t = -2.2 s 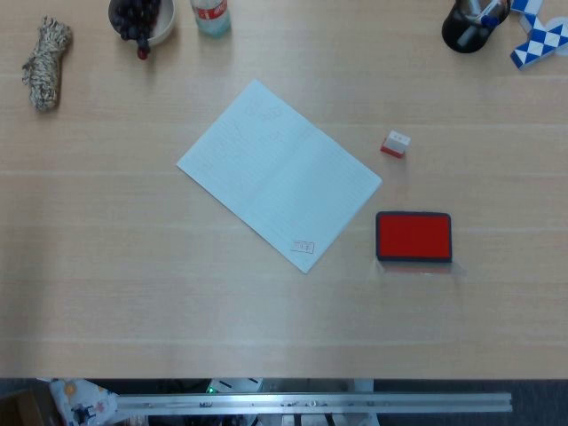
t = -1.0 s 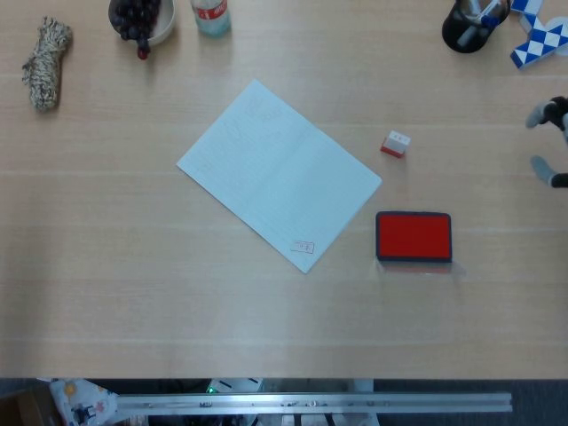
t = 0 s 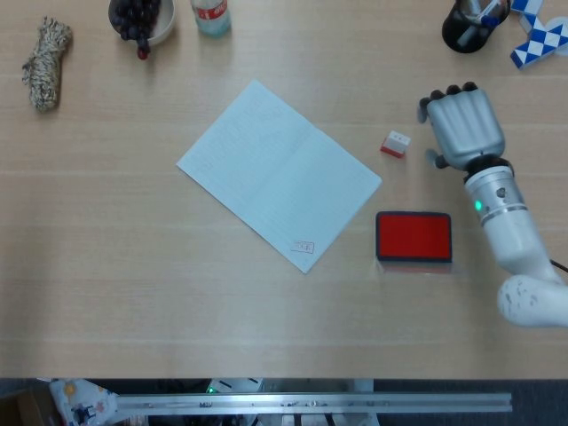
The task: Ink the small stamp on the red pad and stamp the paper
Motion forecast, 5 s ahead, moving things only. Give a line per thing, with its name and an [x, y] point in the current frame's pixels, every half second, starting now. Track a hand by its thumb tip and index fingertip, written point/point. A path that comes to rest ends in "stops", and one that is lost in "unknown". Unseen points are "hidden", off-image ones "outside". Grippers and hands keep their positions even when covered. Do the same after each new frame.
small white and red stamp: [396, 144] [396, 144] [396, 143] [396, 142] [397, 141] [397, 141] [396, 140] [404, 159] [415, 196] [418, 229] [415, 233]
grey five-fingered robot hand: [430, 154]/[422, 120] [410, 154]/[404, 122] [403, 149]/[399, 122] [402, 147]/[398, 120] [400, 147]/[397, 123] [400, 146]/[399, 129] [400, 146]/[396, 129] [409, 163]/[402, 147] [422, 199]/[410, 185] [424, 233]/[411, 220] [421, 236]/[408, 223]

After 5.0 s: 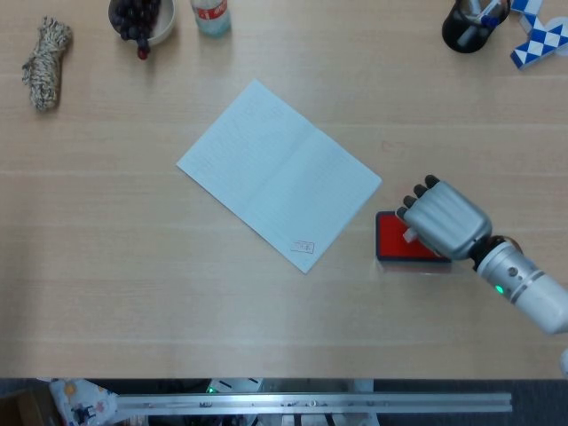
small white and red stamp: [415, 233] [416, 236] [417, 231] [401, 208] [368, 178] [357, 182] stops
grey five-fingered robot hand: [421, 236]/[408, 223] [422, 239]/[409, 226] [423, 235]/[410, 222] [409, 212]/[397, 199] [375, 181]/[364, 167] [364, 185]/[352, 171] [362, 185]/[350, 172] [360, 185]/[348, 173] [358, 186]/[347, 174] [358, 186]/[346, 175] [361, 184]/[350, 171]

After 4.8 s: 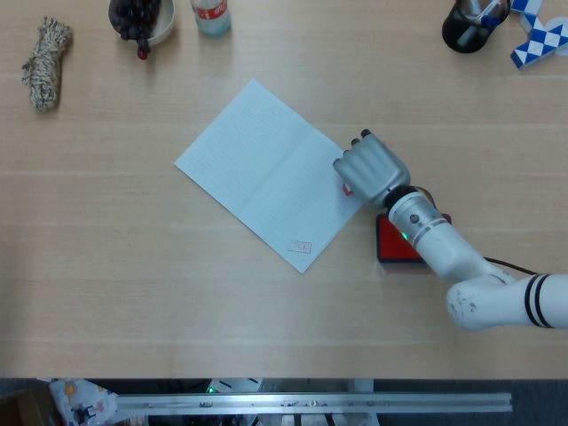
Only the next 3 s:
small white and red stamp: [353, 185] [360, 176] [407, 155] [422, 158] stops
grey five-fingered robot hand: [358, 186]/[347, 175] [367, 179]/[354, 165] [413, 157]/[403, 143] [430, 159]/[419, 144] [430, 163]/[416, 144] [444, 158]/[429, 131] [537, 136]/[533, 113]

